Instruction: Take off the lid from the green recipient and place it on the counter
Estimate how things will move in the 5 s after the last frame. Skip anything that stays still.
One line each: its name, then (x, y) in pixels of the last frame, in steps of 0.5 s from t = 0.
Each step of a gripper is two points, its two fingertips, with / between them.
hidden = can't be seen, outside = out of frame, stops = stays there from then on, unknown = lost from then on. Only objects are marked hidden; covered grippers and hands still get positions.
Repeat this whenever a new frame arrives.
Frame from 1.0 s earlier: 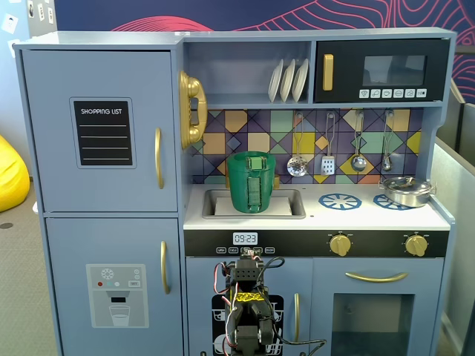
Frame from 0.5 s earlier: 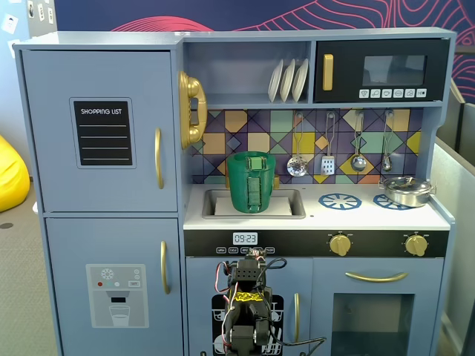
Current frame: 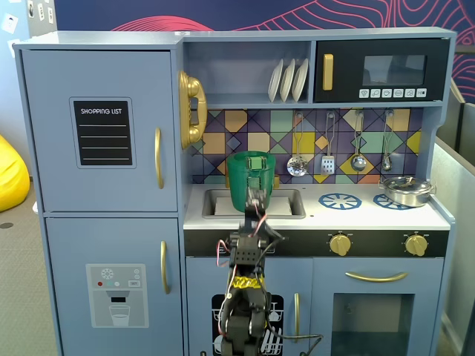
green plastic lid: (252, 161) (252, 161) (252, 161) (252, 161) (252, 161) (249, 156) (297, 161) (335, 172) (337, 201) (337, 207) (337, 208)
black robot gripper: (252, 231)/(258, 231) (242, 188)/(258, 188) (242, 173)/(265, 173) (244, 163)/(268, 165) (248, 162)/(266, 163) (243, 158)/(260, 158) (287, 163)/(303, 165) (323, 174)/(338, 176) (326, 201)/(341, 204) (323, 205)/(341, 209) (307, 200)/(327, 203)

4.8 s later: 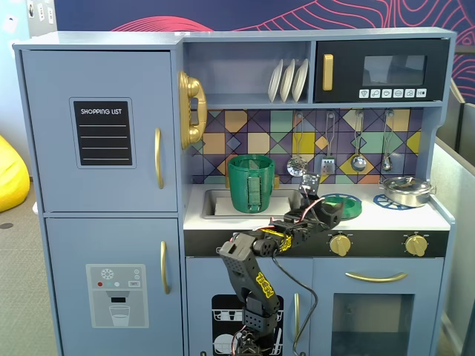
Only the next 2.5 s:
black robot gripper: (321, 204)/(341, 208) (285, 193)/(305, 197) (261, 236)/(275, 237) (247, 275)/(255, 275) (246, 284)/(252, 284) (246, 285)/(252, 285)

